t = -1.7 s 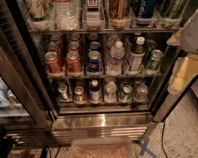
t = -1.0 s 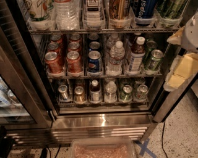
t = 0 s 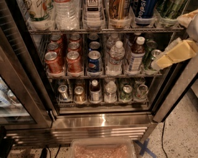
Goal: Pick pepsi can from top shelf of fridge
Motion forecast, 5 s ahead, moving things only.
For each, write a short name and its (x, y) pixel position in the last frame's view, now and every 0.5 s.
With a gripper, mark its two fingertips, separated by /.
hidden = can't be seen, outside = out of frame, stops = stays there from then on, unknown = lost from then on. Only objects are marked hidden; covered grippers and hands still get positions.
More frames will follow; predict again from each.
robot gripper with yellow fingers: (154, 66)/(179, 19) (152, 63)/(178, 16) (149, 60)/(179, 15) (145, 53)/(179, 13) (143, 37)/(176, 9) (142, 35)/(178, 5) (141, 31)/(175, 4) (140, 25)/(170, 6) (141, 23)/(171, 7) (142, 21)/(171, 9) (141, 17)/(169, 7)

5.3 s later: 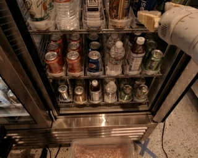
blue pepsi can: (144, 9) (144, 9) (144, 9) (144, 9) (144, 9) (144, 9) (144, 9) (144, 8) (144, 8) (143, 6) (142, 2)
robot gripper with yellow fingers: (139, 14)/(167, 5) (136, 12)/(163, 3) (133, 10)/(161, 1) (133, 10)/(160, 1) (134, 10)/(161, 2) (134, 7)/(159, 1) (135, 5)/(157, 0) (134, 4)/(155, 0) (133, 4)/(153, 0) (132, 3)/(153, 0) (132, 0)/(153, 0)

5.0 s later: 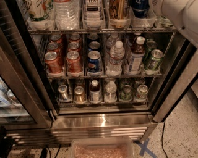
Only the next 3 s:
blue pepsi can: (142, 2) (155, 7) (177, 27) (177, 40) (171, 48) (157, 61) (130, 93)
blue pepsi can: (141, 6) (143, 7) (145, 9) stops
robot gripper with yellow fingers: (132, 0)/(153, 0) (145, 5)/(164, 4) (164, 20)/(181, 14) (162, 36)/(179, 30) (156, 44)/(173, 37) (141, 59)/(159, 49) (115, 96)/(134, 80)

